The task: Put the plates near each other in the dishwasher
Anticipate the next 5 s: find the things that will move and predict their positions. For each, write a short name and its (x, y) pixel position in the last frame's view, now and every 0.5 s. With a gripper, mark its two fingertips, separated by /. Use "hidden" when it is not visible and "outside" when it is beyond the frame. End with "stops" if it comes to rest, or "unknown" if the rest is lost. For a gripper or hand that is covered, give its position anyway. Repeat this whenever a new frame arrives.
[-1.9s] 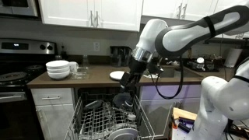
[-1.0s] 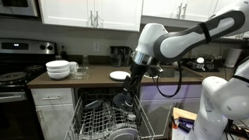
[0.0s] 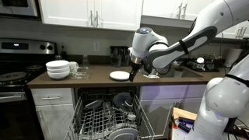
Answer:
gripper: (136, 73)/(131, 81) (134, 72)/(130, 81) (135, 67)/(133, 76) (128, 67)/(127, 76) (121, 68)/(121, 77) (120, 69)/(120, 78) (121, 69)/(121, 78) (121, 71)/(121, 81) (120, 71)/(120, 80) stops

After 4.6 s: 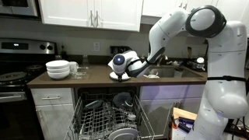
white plate: (120, 75) (120, 75) (120, 75) (120, 75) (120, 75) (119, 75) (119, 74) (118, 74) (117, 73) (116, 72) (115, 71)
gripper: (119, 72)/(120, 80) (118, 72)/(119, 80) (118, 72)/(119, 79) (118, 73)/(119, 79) (118, 74)/(119, 79) (119, 75)/(119, 79) (119, 77)/(119, 78) (119, 76)/(119, 76) (117, 75)/(117, 75) (115, 73)/(116, 74) (116, 71)/(116, 72)

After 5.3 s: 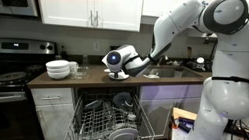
white plate: (114, 70) (113, 72) (113, 74) (112, 75) (111, 76) (111, 78) (110, 82) (110, 85) (111, 90) (112, 95) (114, 100)
gripper: (116, 71)/(116, 72) (116, 69)/(116, 70) (116, 73)/(116, 73) (114, 76)/(114, 77) (114, 80)/(114, 80) (114, 79)/(114, 79) (113, 82)/(113, 83) (113, 85)/(113, 86) (114, 90)/(114, 91) (116, 94)/(116, 94) (119, 97)/(119, 98)

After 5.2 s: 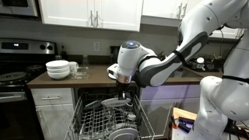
white plate: (116, 102) (115, 104) (112, 107) (113, 110) (114, 111) (116, 115) (119, 118) (120, 120) (122, 121) (123, 122) (124, 122)
gripper: (120, 98)/(120, 99) (119, 99)/(119, 100) (116, 102)/(116, 102) (116, 103)/(116, 103) (117, 105)/(117, 106) (119, 108)/(119, 109) (121, 112)/(122, 113) (124, 116)/(124, 116) stops

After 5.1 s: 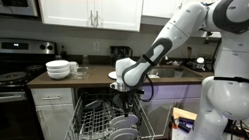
white plate: (124, 122) (125, 122) (125, 120) (125, 118) (125, 119) (126, 122) (126, 124) (125, 125) (125, 126) (124, 128) (123, 130)
gripper: (126, 116)/(126, 116) (127, 115)/(127, 115) (128, 112)/(128, 112) (128, 111)/(128, 111) (128, 112)/(128, 112) (129, 115)/(129, 115) (129, 116)/(129, 117) (127, 118)/(127, 118) (127, 119)/(127, 119) (126, 121)/(126, 121) (125, 123)/(125, 123)

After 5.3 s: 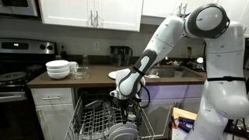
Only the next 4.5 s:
gripper: (124, 123)/(124, 123) (124, 119)/(126, 123) (122, 104)/(124, 113) (122, 91)/(123, 101) (123, 82)/(123, 93) (124, 81)/(124, 91) (125, 76)/(124, 87) (122, 70)/(120, 80) (119, 69)/(117, 79) (118, 71)/(116, 79)

